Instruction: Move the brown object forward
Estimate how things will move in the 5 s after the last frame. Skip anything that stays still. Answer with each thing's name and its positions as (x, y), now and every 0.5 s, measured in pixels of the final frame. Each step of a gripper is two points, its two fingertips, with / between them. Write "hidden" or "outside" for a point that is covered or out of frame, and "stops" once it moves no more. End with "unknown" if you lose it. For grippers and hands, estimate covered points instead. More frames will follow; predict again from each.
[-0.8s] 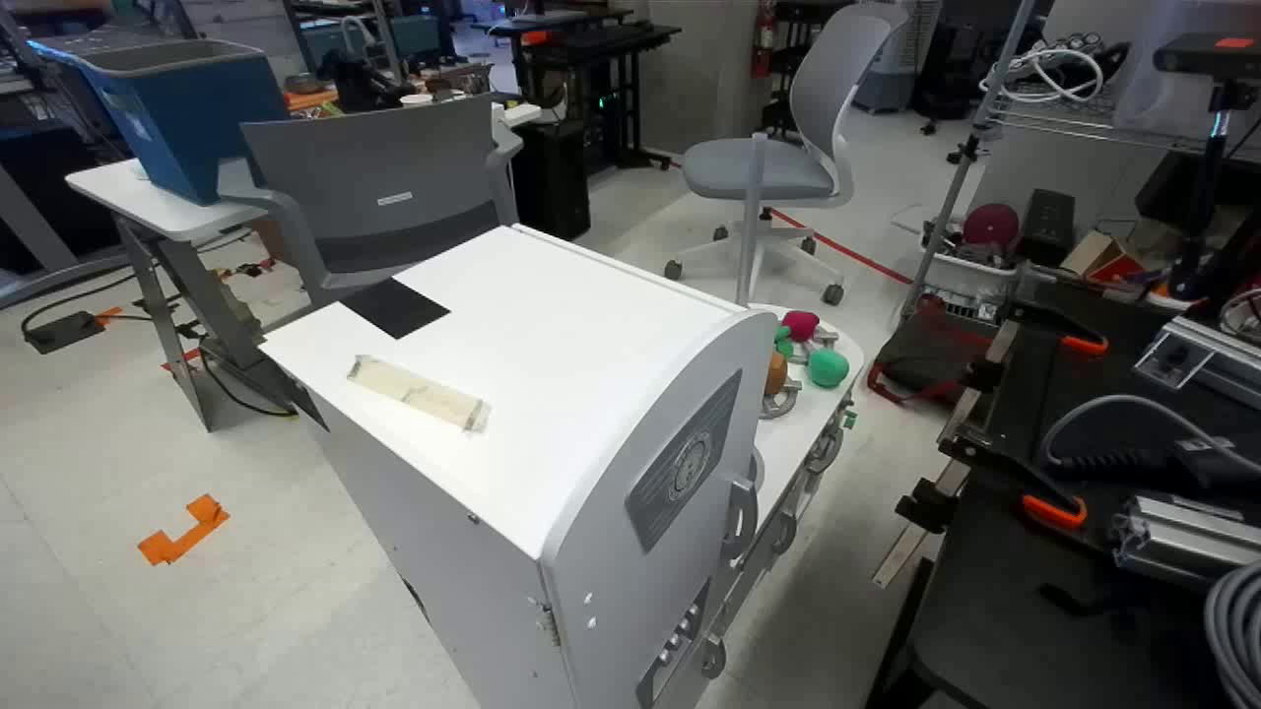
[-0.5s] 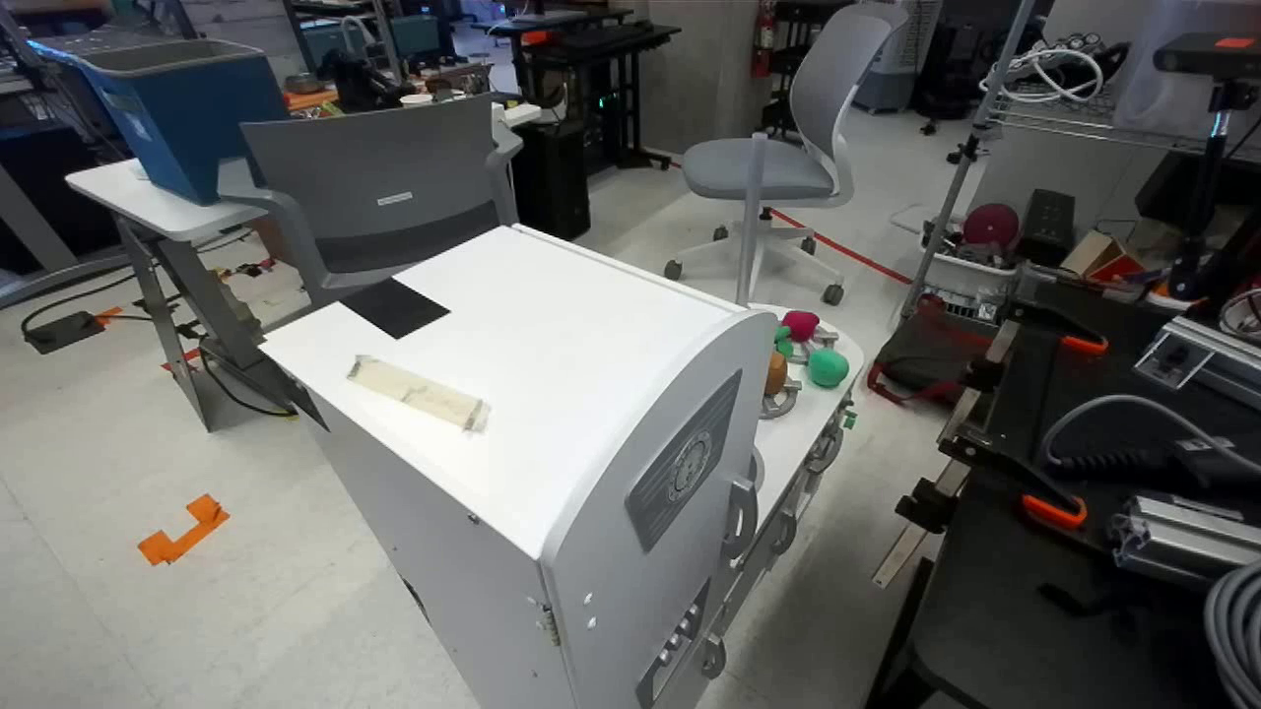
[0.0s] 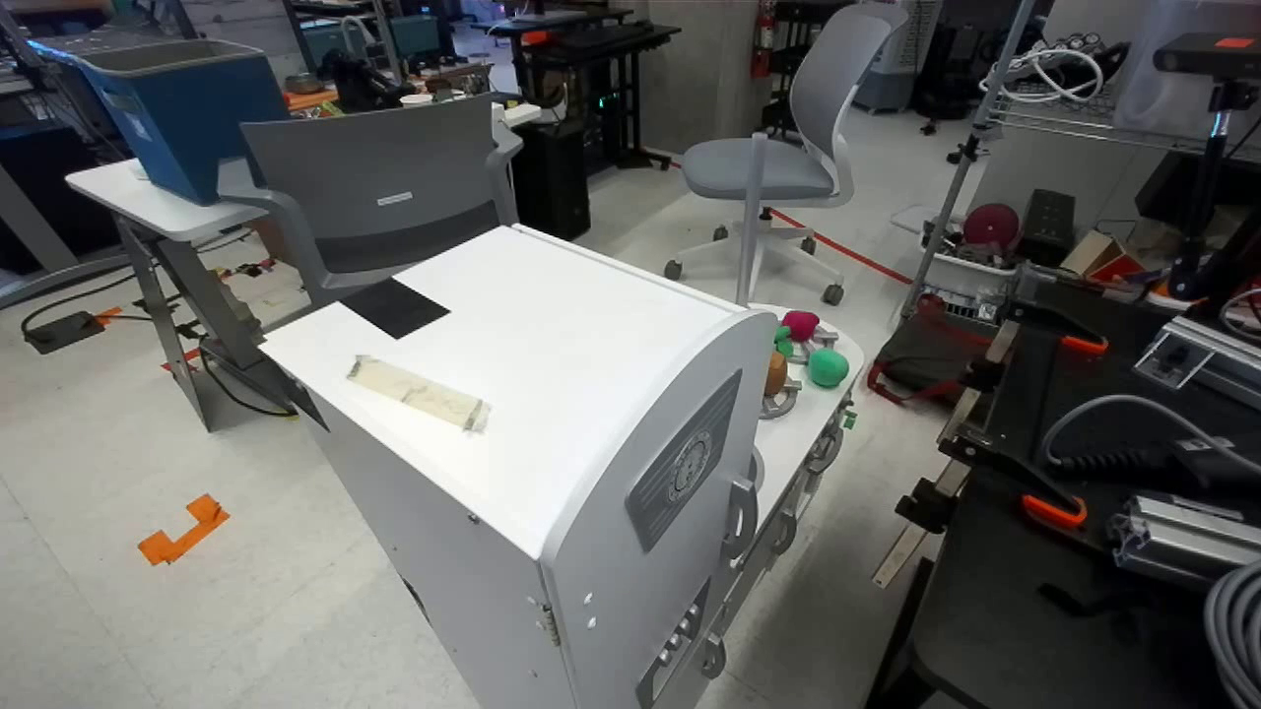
gripper: outside outside outside (1085, 24)/(1069, 46) (911, 97)/(886, 127) (829, 196)/(806, 225) (774, 278)/(752, 301) (771, 311)/(749, 335) (772, 333)/(750, 360) (785, 346)/(763, 377) (776, 357)/(763, 376)

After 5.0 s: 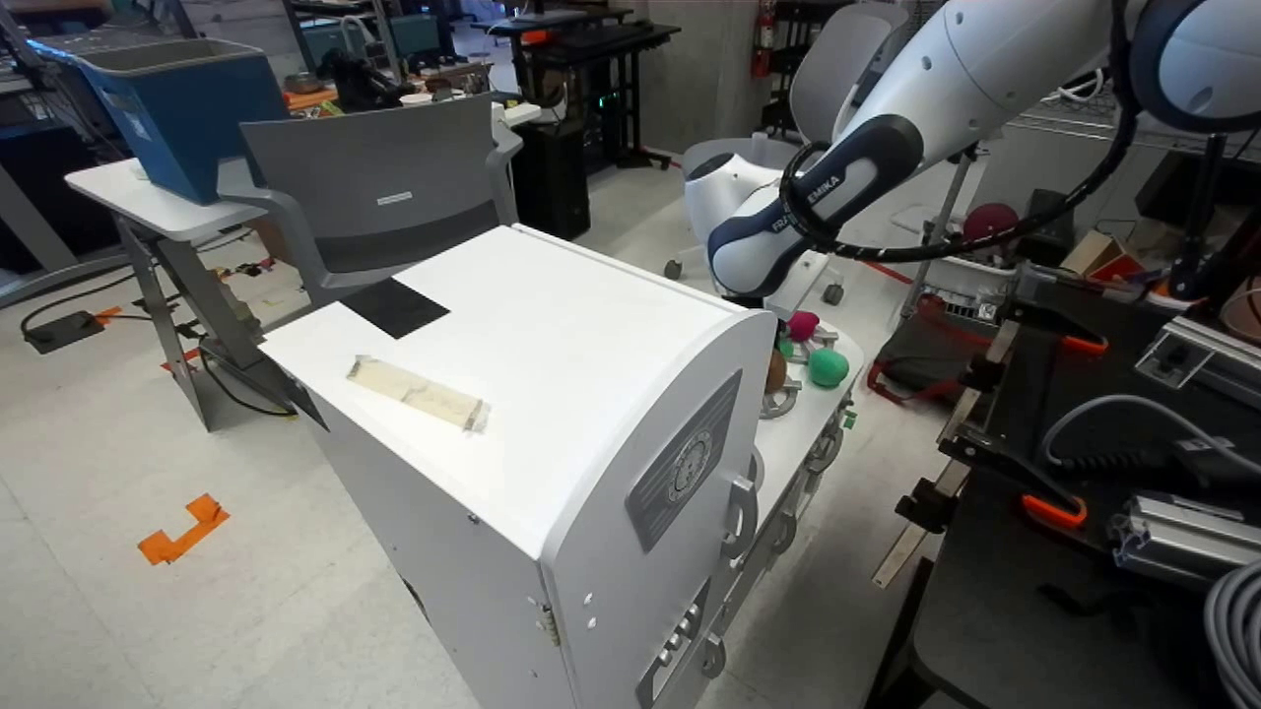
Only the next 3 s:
brown plush toy: (764, 372) (764, 376) (785, 403) (805, 428) (800, 424) stops
gripper: (776, 357)/(763, 376) (772, 367)/(767, 376) (793, 398)/(789, 407) (814, 420)/(811, 429) (803, 414)/(801, 427) (807, 391)/(804, 425) (805, 346)/(796, 380)

